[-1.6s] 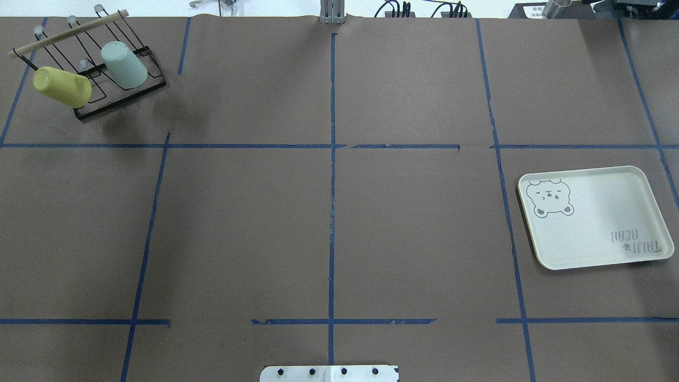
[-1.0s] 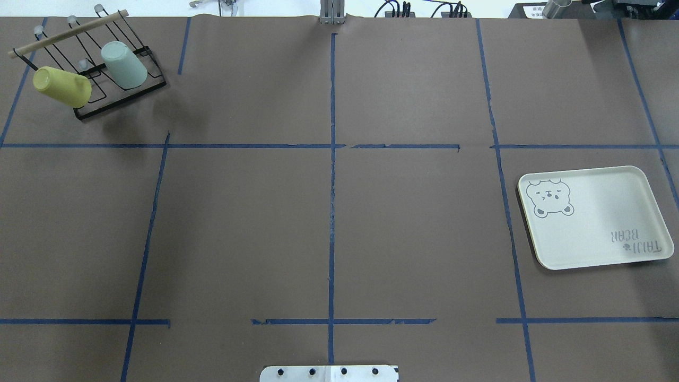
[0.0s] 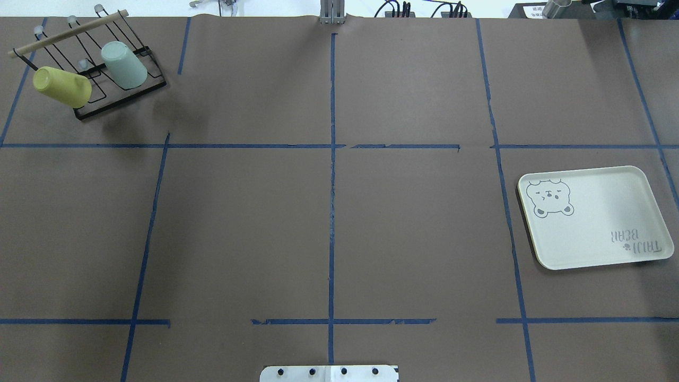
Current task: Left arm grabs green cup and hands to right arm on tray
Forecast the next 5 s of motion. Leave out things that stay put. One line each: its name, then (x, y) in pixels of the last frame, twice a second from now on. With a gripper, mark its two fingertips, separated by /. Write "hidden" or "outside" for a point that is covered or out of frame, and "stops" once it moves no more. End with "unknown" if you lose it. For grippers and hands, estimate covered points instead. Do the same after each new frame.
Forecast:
robot's left gripper: outside outside outside outside/(15, 87) (56, 50)/(101, 49) (86, 42)/(128, 40) (94, 49)/(135, 47) (98, 59)/(139, 58) stops

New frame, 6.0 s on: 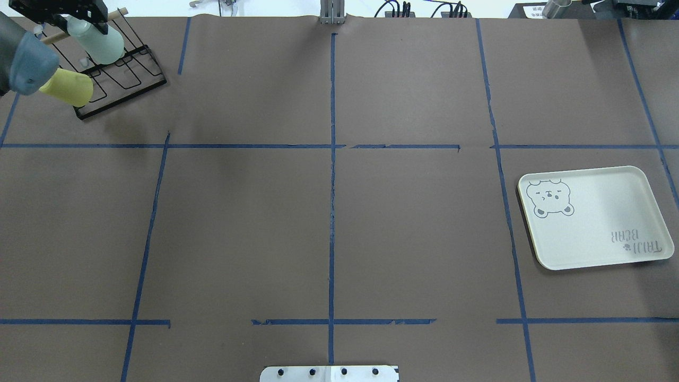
pale green cup: (98, 39) (146, 66) (193, 93) (291, 161) (315, 167) (318, 162) (322, 158) (325, 160) (329, 172) (334, 184) (342, 192)
robot's left gripper: (71, 30)/(102, 29) (100, 41)/(132, 38) (214, 115)/(242, 106) (283, 170)/(304, 153) (296, 177)/(309, 154) (302, 170)/(309, 142) (306, 171)/(312, 141) (308, 173)/(312, 141) (313, 187)/(313, 151) (322, 203)/(320, 166) (333, 215)/(331, 177)
robot's right gripper: outside outside outside (646, 142)/(670, 131) (588, 115)/(618, 111) (559, 78)/(591, 87) (515, 70)/(540, 96) (443, 105)/(458, 141) (406, 135)/(408, 175) (390, 142)/(392, 181) (379, 150)/(382, 188)

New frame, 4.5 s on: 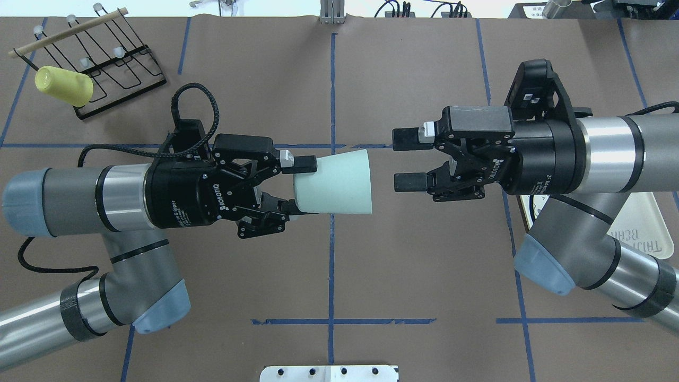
pale green cup: (333, 184) (342, 192) (348, 198) (347, 201) (347, 204) (364, 207) (467, 197) (568, 179) (644, 184) (636, 189) (622, 195)
robot's left gripper: (321, 202)/(319, 165) (332, 214)/(330, 177) (336, 216)/(333, 178) (337, 218)/(335, 181) (335, 218)/(331, 175) (325, 220)/(320, 166) (317, 207)/(313, 156) (293, 160)/(306, 120) (239, 153)/(272, 132) (173, 157)/(218, 146) (152, 164)/(199, 155)
robot's right gripper: (391, 142)/(393, 181) (380, 149)/(383, 187) (368, 161)/(372, 196) (356, 176)/(359, 192) (353, 194)/(353, 196) (367, 198)/(367, 199) (476, 185)/(475, 186) (587, 157)/(587, 158) (640, 178)/(641, 179) (620, 190)/(621, 190) (600, 193)/(602, 193)

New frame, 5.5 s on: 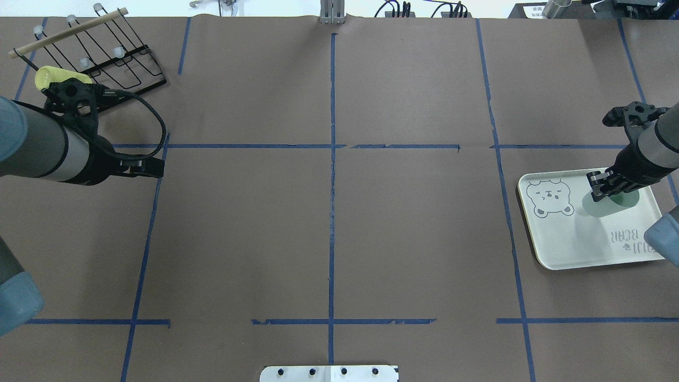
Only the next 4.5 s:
robot's left gripper: (109, 170)/(157, 172) (37, 165)/(85, 177) outside outside outside outside outside stops
robot's right gripper: (593, 198)/(596, 197) (590, 189)/(610, 187) (647, 156)/outside outside outside outside outside outside outside outside

